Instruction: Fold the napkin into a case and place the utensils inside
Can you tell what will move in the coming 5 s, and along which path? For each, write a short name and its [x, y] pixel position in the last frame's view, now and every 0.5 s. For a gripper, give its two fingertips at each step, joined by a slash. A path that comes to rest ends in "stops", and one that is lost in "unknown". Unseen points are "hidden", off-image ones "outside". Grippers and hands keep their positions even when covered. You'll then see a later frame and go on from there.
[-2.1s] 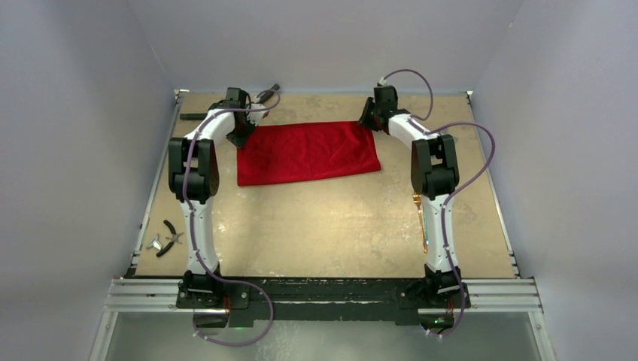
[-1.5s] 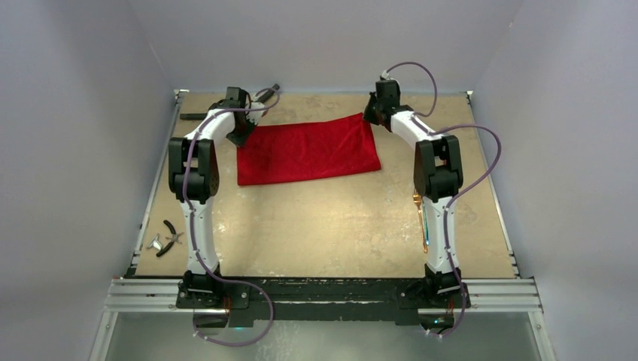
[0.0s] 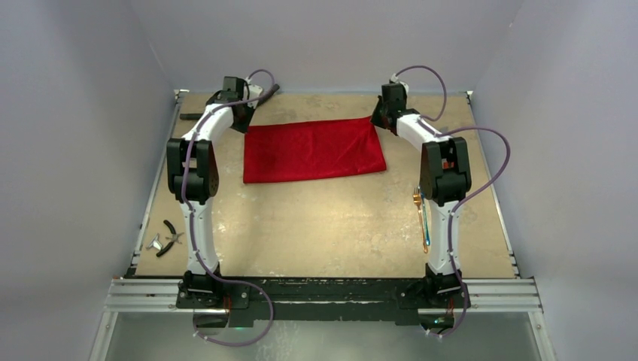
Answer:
robot's left gripper: [242, 130]/[245, 131] [245, 135]/[251, 137] [249, 138]/[250, 138] [248, 135]/[249, 135] [246, 125]/[247, 126] [249, 130]/[253, 131] [251, 134]/[255, 135] [254, 134]/[255, 135] [250, 126]/[251, 126] [247, 125]/[256, 128] [257, 128]/[267, 133]
robot's right gripper: [374, 120]/[374, 120] [375, 123]/[375, 123] [375, 125]/[375, 125] [375, 122]/[375, 122] [377, 115]/[377, 115] [379, 122]/[379, 122] [379, 126]/[379, 126] [378, 123]/[378, 123] [380, 107]/[380, 107] [374, 120]/[382, 123] [383, 107]/[394, 111]

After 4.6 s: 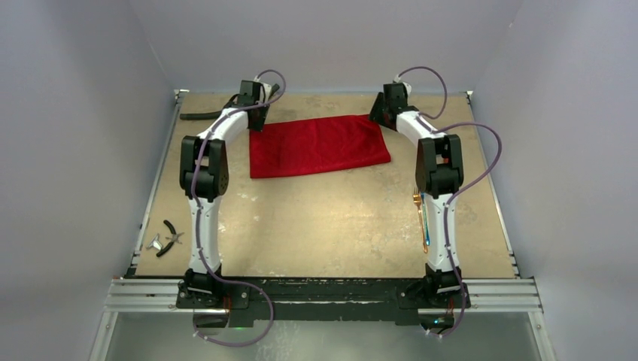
red cloth napkin: [319, 146] [319, 146] [318, 146] [318, 146] [318, 146] [318, 146] [318, 150] [321, 153] [324, 154] [327, 155] [329, 158]
robot's left gripper: [246, 124]/[257, 127] [271, 148]/[279, 153] [267, 163]/[273, 168] [267, 161]/[272, 167] [272, 142]/[279, 148] [270, 148]/[276, 154] [272, 150]/[279, 157] [269, 149]/[277, 157] [257, 159]/[265, 166] [257, 170]/[264, 177] [260, 175]/[266, 181]
robot's right gripper: [373, 118]/[387, 123] [384, 118]/[388, 119] [382, 158]/[382, 158] [382, 141]/[385, 142] [359, 123]/[361, 124] [363, 126]/[364, 127] [371, 134]/[377, 138] [378, 137]/[389, 143] [379, 167]/[383, 170] [382, 170]/[392, 176] [389, 170]/[401, 177]

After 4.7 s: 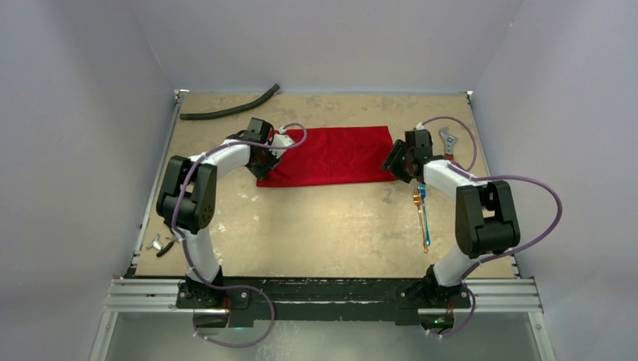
red cloth napkin: [328, 156] [329, 159] [329, 159] [329, 159] [325, 158] [312, 160] [301, 161] [297, 160] stops
robot's left gripper: [258, 171]/[264, 177] [260, 176]/[266, 183] [260, 161]/[268, 169] [259, 166]/[266, 173] [259, 166]/[266, 172] [257, 166]/[264, 171] [257, 167]/[264, 171] [257, 167]/[264, 171] [255, 168]/[261, 171] [250, 169]/[256, 171] [250, 165]/[255, 167]
robot's right gripper: [382, 167]/[394, 174] [392, 170]/[405, 178] [392, 170]/[403, 177] [400, 173]/[401, 174] [389, 157]/[389, 157] [347, 148]/[347, 148] [311, 156]/[311, 156] [282, 162]/[282, 162] [273, 165]/[273, 165] [272, 173]/[272, 173] [264, 170]/[264, 170]

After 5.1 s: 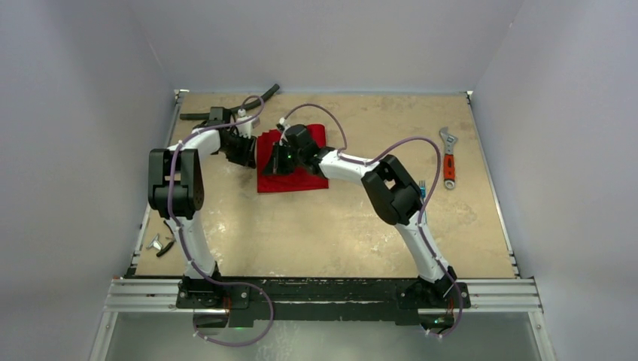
red cloth napkin: [293, 160] [293, 161] [294, 161] [294, 161] [294, 161] [294, 160] [292, 160] [290, 161] [289, 162] [295, 167] [308, 180]
robot's left gripper: [250, 165]/[256, 166] [249, 164]/[255, 166] [246, 160]/[252, 161] [247, 162]/[253, 163] [248, 164]/[253, 165] [262, 159]/[268, 161] [265, 183]/[270, 185] [259, 184]/[264, 188] [258, 184]/[262, 188] [260, 184]/[264, 188] [284, 201]/[287, 206]
robot's right gripper: [263, 174]/[263, 174] [265, 184]/[270, 183] [260, 171]/[267, 170] [271, 171]/[277, 170] [265, 183]/[272, 183] [308, 117]/[311, 118] [323, 132]/[324, 133] [331, 128]/[331, 128] [311, 132]/[311, 132] [321, 144]/[321, 144] [342, 170]/[342, 170]

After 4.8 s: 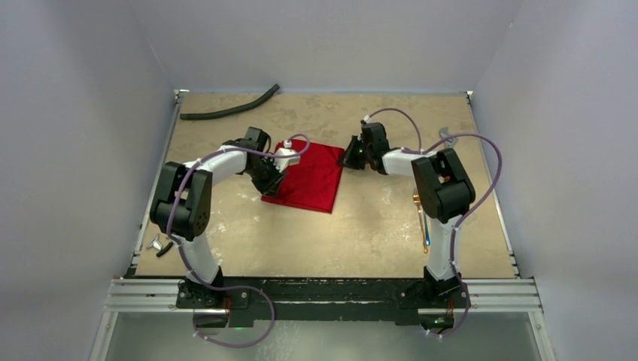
red cloth napkin: [305, 177] [315, 185] stops
robot's left gripper: [273, 192]/[277, 196] [278, 200]/[281, 205] [275, 189]/[278, 195] [280, 207]/[283, 214] [272, 187]/[274, 192] [270, 169]/[274, 176] [267, 189]/[270, 192] stops
robot's right gripper: [338, 162]/[338, 162] [341, 159]/[341, 159] [341, 148]/[341, 148] [343, 158]/[343, 158] [352, 169]/[352, 169] [338, 133]/[347, 135] [305, 142]/[315, 139] [311, 143]/[320, 140] stops

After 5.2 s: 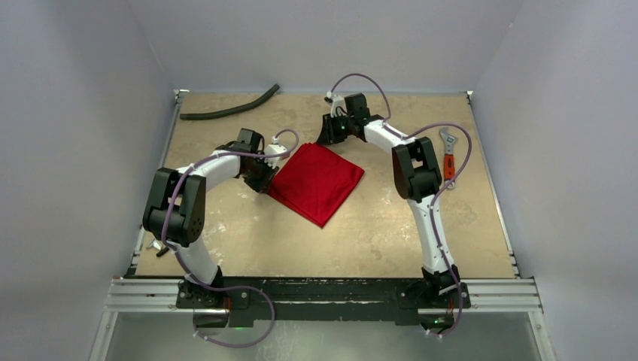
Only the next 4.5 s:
robot's left gripper: [264, 188]/[267, 191] [264, 188]/[267, 191] [264, 188]/[267, 191] [264, 186]/[267, 188] [263, 182]/[267, 185] [267, 176]/[270, 178] [274, 178]/[277, 181] [270, 182]/[274, 185] stops
robot's right gripper: [317, 143]/[320, 142] [319, 145]/[319, 145] [317, 135]/[317, 135] [318, 154]/[318, 154] [317, 185]/[317, 185] [323, 196]/[323, 196] [326, 203]/[326, 203] [323, 207]/[323, 207] [321, 211]/[327, 207] [332, 192]/[339, 190]

